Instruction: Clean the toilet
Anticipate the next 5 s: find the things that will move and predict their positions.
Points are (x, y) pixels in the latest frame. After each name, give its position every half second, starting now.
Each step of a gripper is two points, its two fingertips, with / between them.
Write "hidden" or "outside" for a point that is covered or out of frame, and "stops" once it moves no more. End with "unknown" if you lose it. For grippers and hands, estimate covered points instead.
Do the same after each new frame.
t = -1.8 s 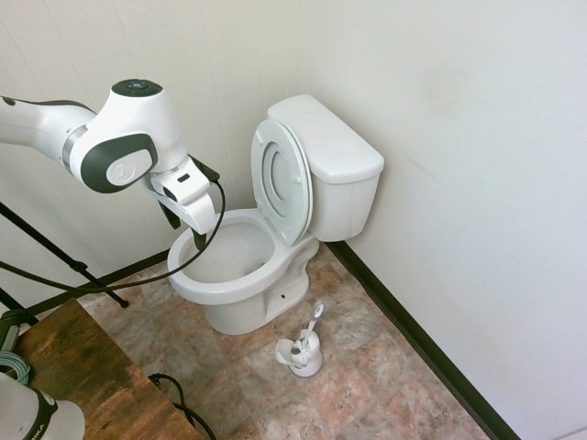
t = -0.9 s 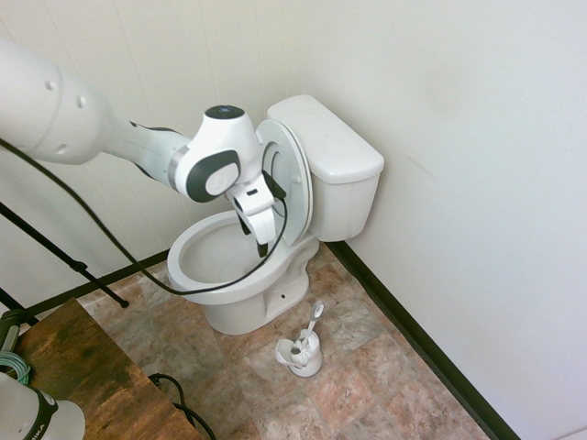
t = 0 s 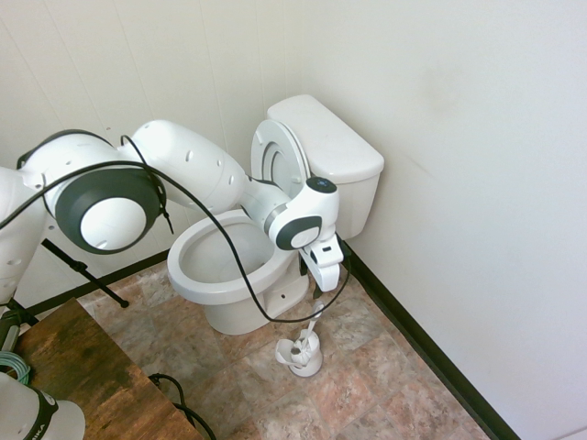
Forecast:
white toilet brush: (307, 334) (307, 334) (307, 334) (307, 334) (307, 333) (307, 331) (307, 330) (307, 328) (286, 289) (263, 248) (241, 231)
robot gripper: (303, 274)/(316, 298) (308, 292)/(321, 316) (309, 300)/(321, 324) (310, 306)/(320, 326) (313, 307)/(318, 320) (312, 307)/(316, 314) (308, 305)/(313, 313) (304, 304)/(309, 312) (278, 263)/(283, 271) (250, 221)/(256, 228) (222, 203)/(228, 210)

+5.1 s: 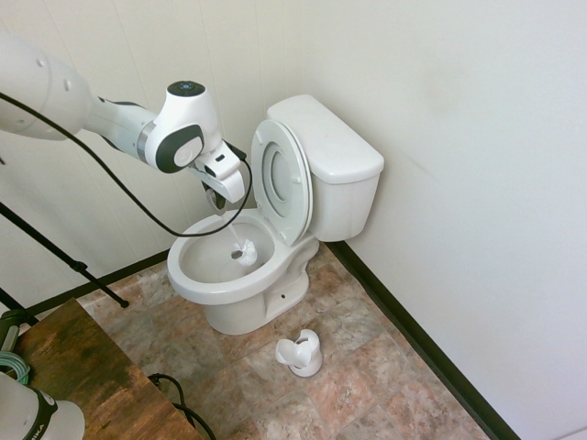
white toilet brush: (235, 230) (244, 235) (249, 233) (239, 230) (216, 239) (230, 254) (247, 253) (248, 239) (239, 224) (229, 208) (257, 241)
robot gripper: (215, 202)/(221, 208) (226, 205)/(231, 211) (231, 203)/(237, 209) (219, 200)/(226, 207) (194, 209)/(201, 215) (209, 232)/(215, 239) (231, 231)/(237, 238) (235, 214)/(240, 221) (222, 195)/(228, 202) (209, 175)/(215, 183) (240, 208)/(246, 216)

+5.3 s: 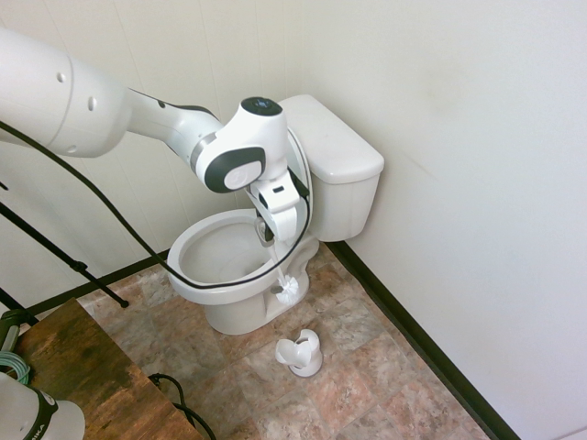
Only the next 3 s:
white toilet brush: (278, 265) (287, 299) (293, 314) (297, 324) (302, 334) stops
robot gripper: (263, 233)/(269, 241) (279, 268)/(284, 276) (289, 284)/(294, 292) (298, 296)/(302, 304) (306, 308)/(310, 315) stops

